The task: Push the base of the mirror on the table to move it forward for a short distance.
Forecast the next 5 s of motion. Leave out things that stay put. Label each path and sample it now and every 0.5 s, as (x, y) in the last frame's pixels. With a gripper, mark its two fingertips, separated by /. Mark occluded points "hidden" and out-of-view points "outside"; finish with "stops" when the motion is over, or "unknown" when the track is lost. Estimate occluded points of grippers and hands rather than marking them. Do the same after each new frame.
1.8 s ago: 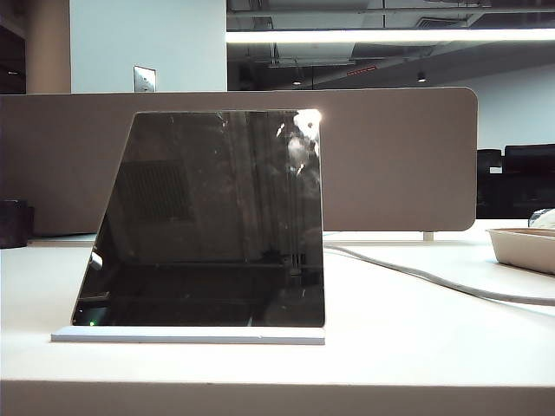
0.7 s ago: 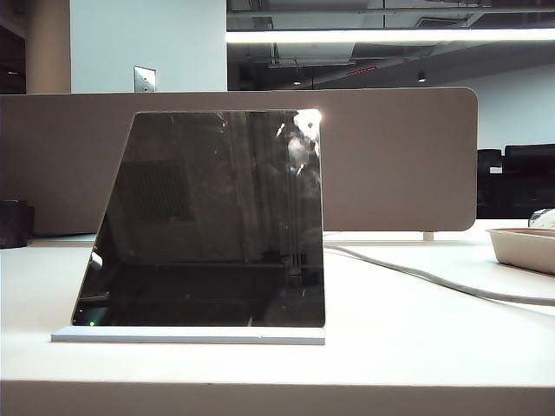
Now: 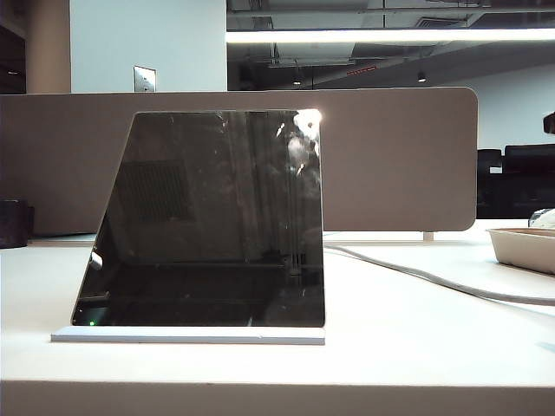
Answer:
square mirror with white base: (210, 233) (210, 233) (210, 233) (210, 233) (210, 233) (210, 233) (210, 233) (210, 233) (213, 232) (216, 228) (227, 221)
robot's left gripper: outside outside outside outside outside (45, 255)/(45, 255) (226, 313)/(226, 313) (205, 333)/(205, 333) (221, 348)/(221, 348) (237, 339)/(237, 339) (217, 317)/(217, 317)

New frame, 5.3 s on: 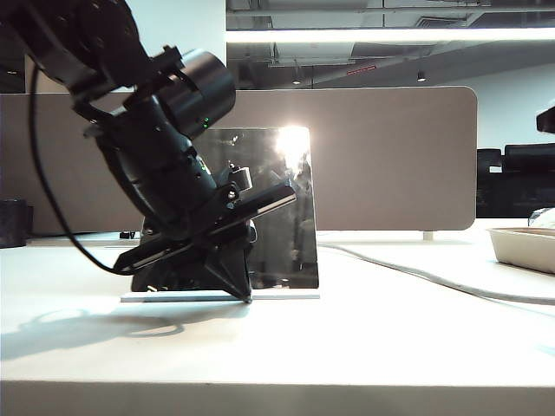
square mirror with white base: (233, 218) (225, 213) stops
robot's left gripper: (248, 304)/(248, 304) (226, 286)/(226, 286) (219, 279)/(219, 279) (220, 278)/(220, 278) (185, 174)/(185, 174) outside outside outside outside outside outside

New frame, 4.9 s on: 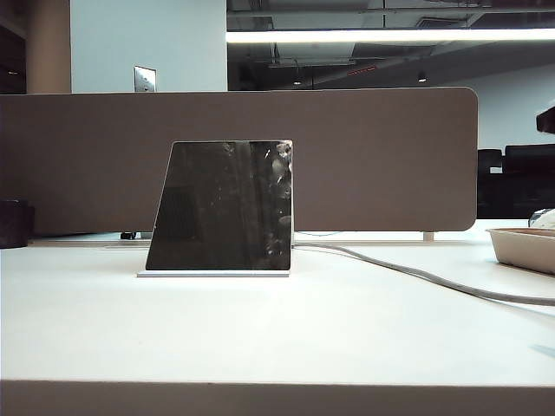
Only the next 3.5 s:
robot's right gripper: (538, 121)/(538, 121) (538, 121)/(538, 121) (538, 121)/(538, 121) (538, 121)/(538, 121) (538, 121)/(538, 121) (539, 121)/(539, 121) outside outside

